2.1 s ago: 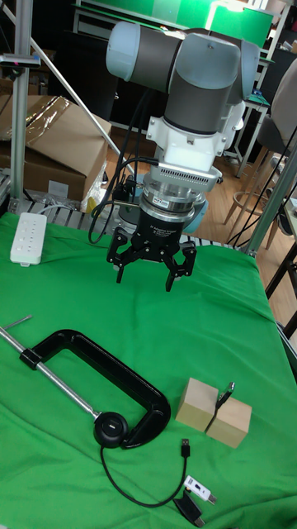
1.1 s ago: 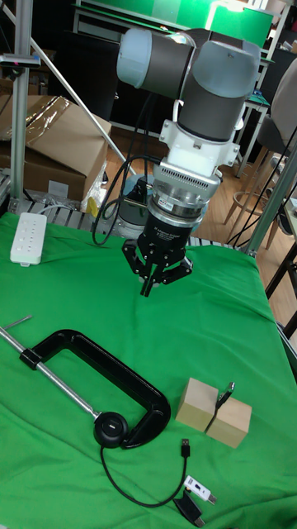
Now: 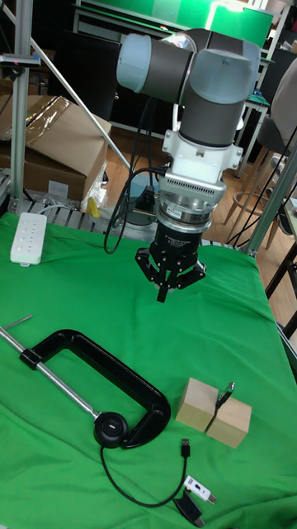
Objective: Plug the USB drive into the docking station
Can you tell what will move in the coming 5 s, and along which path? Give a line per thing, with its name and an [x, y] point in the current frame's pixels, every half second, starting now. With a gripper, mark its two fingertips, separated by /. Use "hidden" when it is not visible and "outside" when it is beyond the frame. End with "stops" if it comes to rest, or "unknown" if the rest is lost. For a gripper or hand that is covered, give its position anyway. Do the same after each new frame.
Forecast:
black two-finger gripper: [159, 301]/[162, 302] [155, 298]/[158, 298] [161, 302]/[165, 302] [183, 313]/[187, 314] [201, 322]/[205, 323] [208, 325]/[212, 326] [244, 343]/[252, 346] [238, 354]/[253, 360] [232, 366]/[254, 374] [233, 369]/[255, 377] [234, 372]/[256, 380]

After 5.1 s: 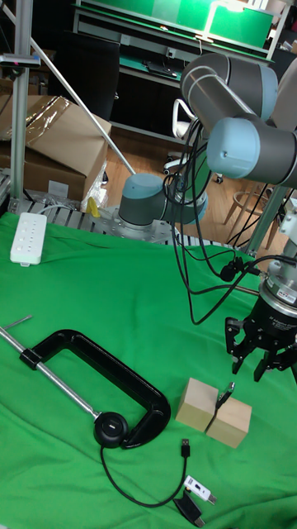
black two-finger gripper: [234, 373]/[256, 381] [230, 375]/[252, 383] [226, 377]/[247, 386] [222, 379]/[243, 388] [218, 386]/[239, 396] [217, 390]/[237, 400] [218, 391]/[238, 400] [220, 392]/[239, 400] [218, 393]/[237, 402] [215, 395]/[233, 404] [214, 397]/[231, 405]

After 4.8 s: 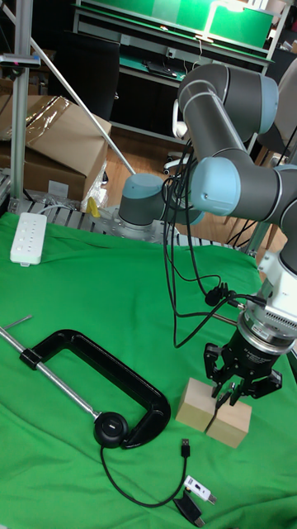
black two-finger gripper: [214, 397]/[232, 405] [213, 397]/[230, 406] [213, 398]/[229, 406] [213, 398]/[228, 406] [213, 399]/[228, 406] [213, 399]/[228, 407] [213, 400]/[227, 407] [213, 401]/[226, 408] [213, 402]/[224, 408] [214, 403]/[222, 407] [218, 401]/[225, 404]

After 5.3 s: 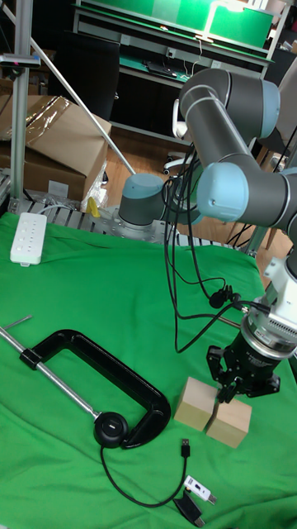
black USB drive: [228, 391] [230, 381] [229, 374] [212, 374] [195, 375] [184, 374] [172, 374] [162, 373] [146, 385] [130, 396] [122, 404]
black two-finger gripper: [220, 399]/[227, 403] [223, 389]/[231, 392] [223, 380]/[230, 383] [206, 381]/[213, 382] [189, 382]/[196, 381] [178, 382]/[183, 380] [166, 382]/[171, 379] [157, 382]/[161, 378] [141, 393]/[145, 389] [125, 405]/[129, 400] [118, 412]/[121, 407]

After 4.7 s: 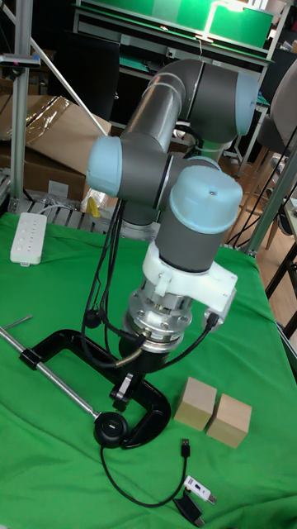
black USB drive: [123, 401] [122, 406] [120, 411] [118, 414] [117, 414] [115, 414] [115, 415] [116, 416] [117, 416] [121, 416] [119, 417]
black two-finger gripper: [119, 409]/[122, 404] [118, 414]/[120, 408] [116, 418]/[118, 413] [115, 421]/[117, 416] [114, 421]/[116, 416] [112, 421]/[114, 416] [112, 422]/[114, 417] [112, 422]/[114, 417] [114, 423]/[115, 418] [117, 423]/[119, 417] [116, 423]/[118, 418]

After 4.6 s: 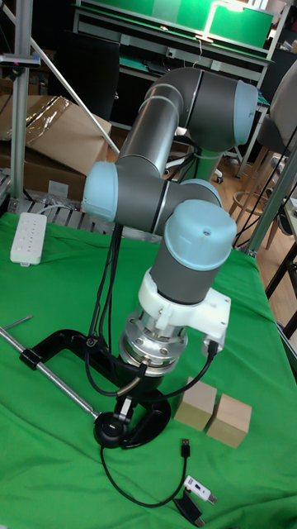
black USB drive: [121, 416] [119, 417] [117, 418] [116, 419] [116, 419] [115, 420] [115, 421] [115, 421] [115, 420] [114, 419] [113, 418]
black two-finger gripper: [117, 423]/[119, 417] [116, 423]/[118, 418] [114, 424]/[116, 419] [113, 425]/[115, 420] [113, 426]/[114, 420] [112, 426]/[114, 421] [111, 427]/[113, 421] [111, 427]/[113, 422] [111, 427]/[113, 421] [111, 425]/[113, 420] [110, 424]/[112, 419]

